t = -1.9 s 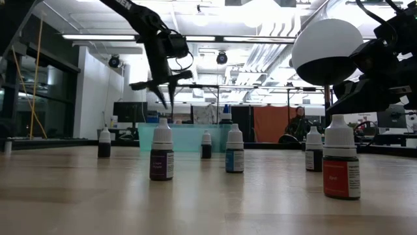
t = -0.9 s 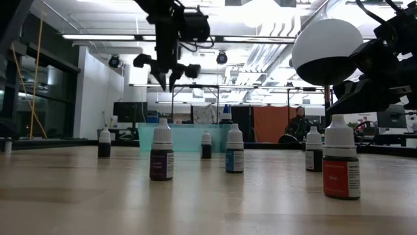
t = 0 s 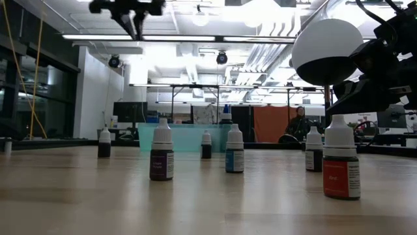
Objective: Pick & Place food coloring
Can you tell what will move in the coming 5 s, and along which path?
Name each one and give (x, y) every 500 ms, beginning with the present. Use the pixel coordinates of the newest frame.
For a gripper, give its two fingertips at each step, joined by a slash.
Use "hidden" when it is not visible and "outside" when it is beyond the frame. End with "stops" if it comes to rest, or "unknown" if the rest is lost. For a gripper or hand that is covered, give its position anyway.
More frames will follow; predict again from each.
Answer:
left gripper: (134, 39)/(140, 39) (111, 31)/(118, 31) (107, 29)/(114, 28) (106, 20)/(112, 17) (96, 31)/(101, 25) (99, 56)/(104, 52) (103, 82)/(106, 79) (102, 96)/(110, 94) (102, 109)/(114, 109) (101, 123)/(119, 125) (101, 134)/(118, 134)

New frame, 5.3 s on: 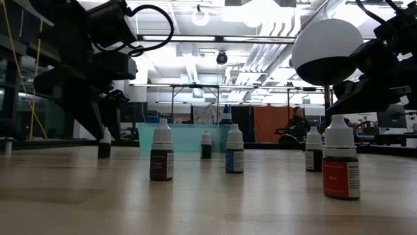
dark dropper bottle with white cap: (104, 143) (104, 143) (107, 141) (126, 120) (156, 77) (158, 86) (171, 101) (190, 116) hidden hidden hidden
left gripper: (101, 140)/(118, 139) (104, 140)/(114, 139) (106, 138)/(115, 137) (124, 117)/(130, 116) (154, 75)/(158, 72) (157, 84)/(161, 81) (170, 100)/(174, 98) (189, 116)/(193, 114) (198, 131)/(202, 129) (200, 137)/(204, 135) (200, 138)/(206, 136)

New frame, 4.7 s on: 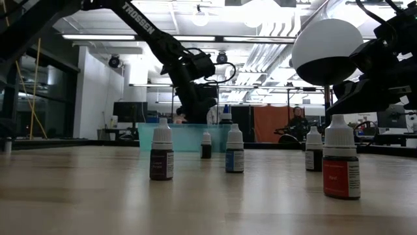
left gripper: (200, 137)/(204, 135) (200, 138)/(207, 137) (202, 129)/(211, 128) (204, 94)/(211, 91) (215, 62)/(221, 55) (248, 75)/(254, 70) (281, 88)/(287, 84) (295, 107)/(302, 103) (309, 126)/(317, 121) (310, 134)/(318, 130) (307, 140)/(316, 136)

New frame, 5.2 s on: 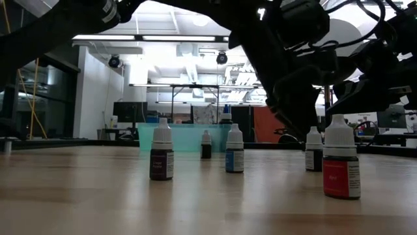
dark dropper bottle with white cap: hidden hidden hidden hidden hidden hidden hidden hidden (264, 91) (231, 75) (216, 94)
left gripper: (306, 143)/(315, 138) (308, 141)/(316, 137) (309, 139)/(317, 135) (311, 137)/(317, 134) (311, 138)/(317, 134) (309, 141)/(316, 138) (307, 146)/(314, 143) (300, 134)/(305, 132) (262, 90)/(267, 88) (229, 75)/(234, 73) (214, 94)/(218, 92)

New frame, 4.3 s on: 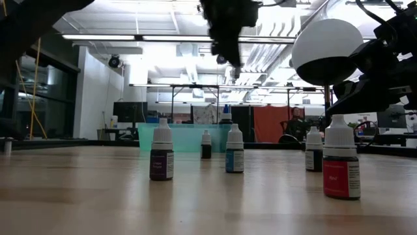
dark dropper bottle with white cap: (237, 68) (222, 87) (207, 106) (192, 125) hidden hidden hidden hidden hidden hidden hidden
left gripper: (235, 67)/(240, 65) (220, 86)/(224, 84) (205, 105)/(209, 104) (190, 124)/(194, 123) (196, 133)/(200, 132) (200, 141)/(204, 139) (199, 142)/(207, 140) (201, 132)/(210, 130) (199, 94)/(207, 92) (201, 65)/(207, 57) (198, 66)/(202, 61)

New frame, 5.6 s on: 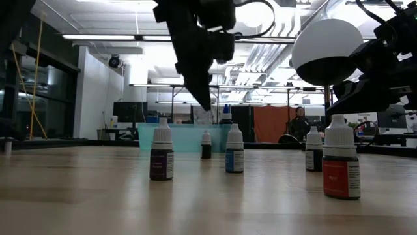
dark dropper bottle with white cap: (206, 145) (206, 145) (206, 145) (206, 145) (206, 145) (205, 136) (203, 91) (190, 89) (176, 98) (184, 118) hidden
left gripper: (206, 111)/(211, 108) (207, 125)/(212, 125) (206, 137)/(212, 136) (206, 139)/(212, 138) (206, 142)/(211, 140) (205, 135)/(210, 133) (202, 90)/(207, 87) (190, 88)/(194, 86) (175, 97)/(180, 95) (182, 117)/(187, 116) (190, 135)/(195, 133)

